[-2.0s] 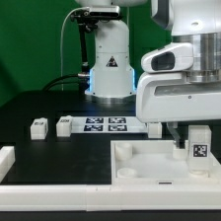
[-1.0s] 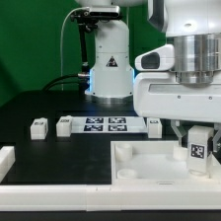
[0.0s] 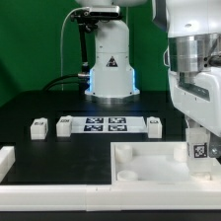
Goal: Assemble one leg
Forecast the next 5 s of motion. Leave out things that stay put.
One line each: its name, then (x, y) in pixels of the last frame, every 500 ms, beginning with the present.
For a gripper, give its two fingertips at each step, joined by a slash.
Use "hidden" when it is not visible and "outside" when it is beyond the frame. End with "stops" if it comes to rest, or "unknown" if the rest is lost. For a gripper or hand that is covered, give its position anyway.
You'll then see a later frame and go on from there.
white table leg with tags: (199, 152) (200, 152) (201, 152) (200, 152) (199, 152) (199, 153) (201, 153) stops
gripper: (198, 143)/(211, 152) (187, 144)/outside (181, 148)/outside (183, 151)/(215, 149) (189, 150)/(209, 149) (188, 149)/(206, 152) (192, 149)/(201, 154) (193, 146)/(206, 156) (185, 147)/outside (180, 150)/outside (182, 151)/(215, 150)

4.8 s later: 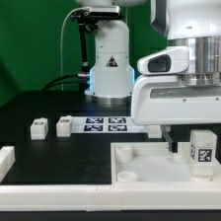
gripper: (178, 151)/(219, 150) (189, 151)/(208, 151) (190, 150)/(208, 152) (201, 149)/(210, 154) (199, 147)/(212, 156) (189, 147)/outside (185, 149)/outside (194, 150)/(213, 151) (193, 150)/(213, 152) (195, 149)/(208, 154) (197, 146)/(212, 155)

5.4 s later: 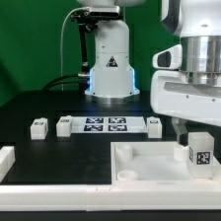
white table leg with tags: (201, 156) (201, 156) (200, 156) (200, 156) (201, 156) (201, 156) (201, 157) (200, 157) (199, 156) (197, 156) (196, 156)
white square tabletop: (165, 167) (165, 167) (165, 167) (164, 167) (165, 167) (165, 167) (165, 167) (165, 167) (165, 167) (163, 167) (160, 167)
gripper: (187, 146)/outside (180, 148)/outside (185, 150)/(214, 151) (191, 149)/(211, 152) (194, 149)/(207, 154) (196, 148)/(206, 154) (183, 146)/(219, 156) (176, 148)/(219, 152) (177, 149)/(216, 149) (186, 149)/(204, 150) (184, 149)/(203, 152)

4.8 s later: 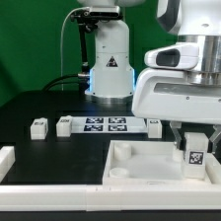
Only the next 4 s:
white table leg with tags: (195, 156) (197, 156) (200, 156) (201, 156) (201, 156) (200, 156) (196, 155) (188, 154) (170, 153)
white square tabletop: (160, 166) (160, 167) (165, 167) (165, 167) (165, 167) (165, 167) (160, 163) (155, 161) (144, 160)
gripper: (185, 149)/(204, 151) (190, 147)/(205, 153) (198, 147)/(208, 154) (185, 145)/(219, 157) (178, 147)/outside (178, 149)/(218, 152) (188, 149)/(207, 151) (179, 147)/(197, 152) (160, 143)/(178, 152)

